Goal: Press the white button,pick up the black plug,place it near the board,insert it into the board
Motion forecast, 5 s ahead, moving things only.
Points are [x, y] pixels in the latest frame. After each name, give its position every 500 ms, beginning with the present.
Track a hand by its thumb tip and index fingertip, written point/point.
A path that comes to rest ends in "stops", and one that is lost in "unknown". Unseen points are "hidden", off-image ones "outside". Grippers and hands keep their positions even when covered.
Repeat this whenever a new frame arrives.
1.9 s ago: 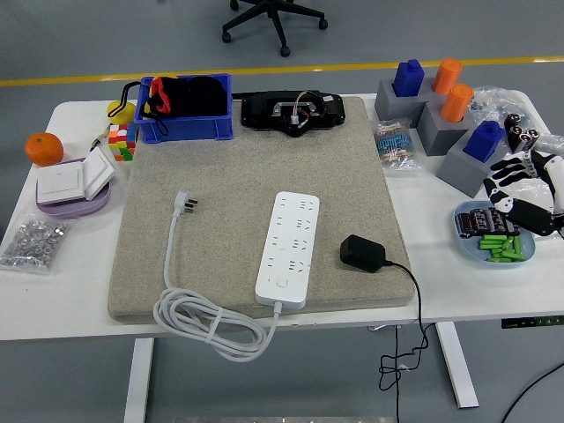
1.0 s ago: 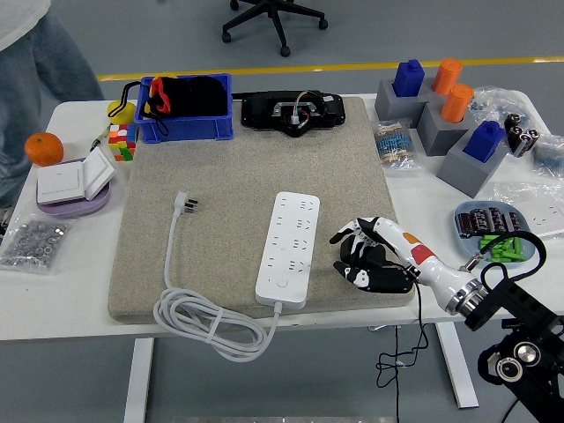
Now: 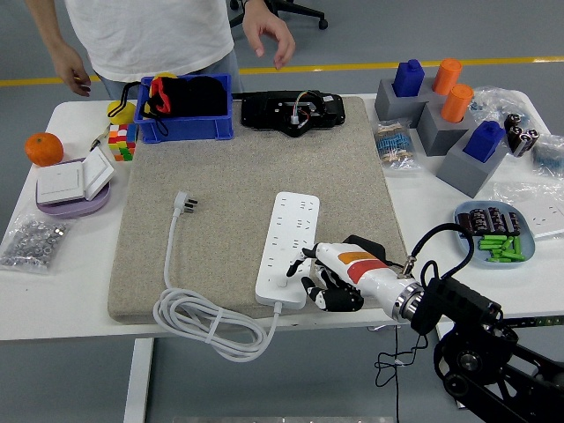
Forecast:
black plug: [363, 253] [363, 253] [363, 253] [363, 253] [363, 253] [363, 253] [363, 253] [363, 253] [364, 252] [362, 247] [343, 237]
black and white robot hand: [303, 279]/[288, 275] [297, 281]/[283, 285] [295, 278]/[281, 283] [298, 277]/[283, 283] [301, 271]/[289, 271] [315, 262]/[307, 234] [329, 259]/[328, 210] [344, 267]/[346, 219] [353, 265]/[354, 233] [351, 259]/[353, 232] [333, 250]/[334, 220]
human hand on the left: [89, 84]/[89, 93] [137, 28]/[137, 42] [153, 30]/[152, 44] [159, 36]/[157, 48] [159, 40]/[157, 50] [159, 41]/[156, 51] [156, 45]/[154, 54] [142, 51]/[139, 60] stops
human hand on the right: [259, 55]/[278, 68] [273, 190]/[331, 204] [272, 200]/[323, 211] stops

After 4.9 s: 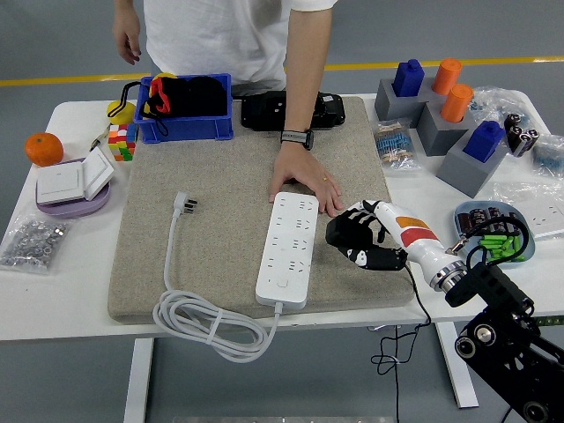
black plug: [349, 234] [317, 245] [310, 253] [307, 259] [312, 259] [314, 261] stops
black and white robot hand: [339, 248]/[340, 219] [308, 259]/[308, 227] [301, 267]/[301, 235] [298, 273]/[298, 240] [303, 273]/[303, 241] [305, 275]/[305, 243] [303, 277]/[303, 243] [305, 279]/[302, 244] [305, 281]/[300, 241] [304, 280]/[302, 228] [318, 283]/[315, 244]

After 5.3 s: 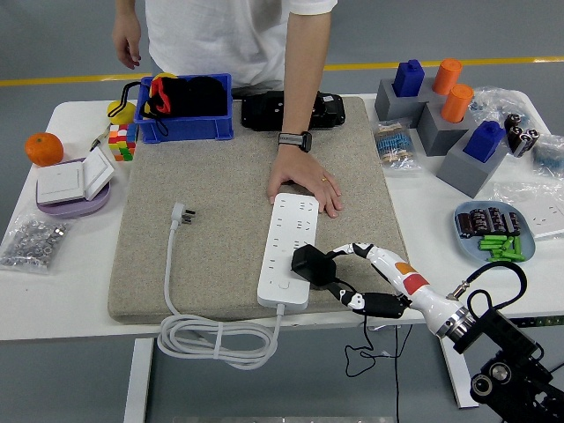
black and white robot hand: [328, 286]/[323, 258] [316, 285]/[309, 260] [311, 282]/[306, 256] [302, 283]/[298, 256] [294, 285]/[291, 259] [294, 277]/[290, 252] [318, 231]/[312, 208] [385, 201]/[387, 174] [444, 189]/[452, 163] [486, 180]/[500, 154] [506, 182]/[522, 157]
human hand on the left: [139, 58]/[137, 67] [140, 59]/[137, 67] [139, 60]/[137, 69] [141, 61]/[138, 70] [141, 61]/[139, 69] [141, 57]/[138, 66] [132, 46]/[130, 56] outside outside outside outside
human hand on the right: [271, 204]/[321, 212] [271, 204]/[321, 212] [271, 204]/[320, 212] [271, 204]/[320, 212] [271, 204]/[320, 212] [270, 202]/[320, 210] [247, 173]/[292, 178] [137, 49]/[138, 61] outside outside outside

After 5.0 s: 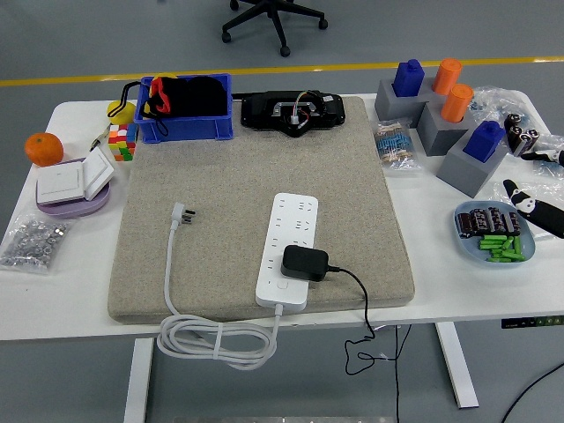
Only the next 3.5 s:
black and white robot hand: [506, 182]/[522, 157] [507, 188]/[523, 163] [502, 196]/[519, 172] [499, 194]/[515, 170] [501, 184]/[517, 159] [509, 178]/[524, 153] [510, 182]/[528, 159] [513, 181]/[530, 156]

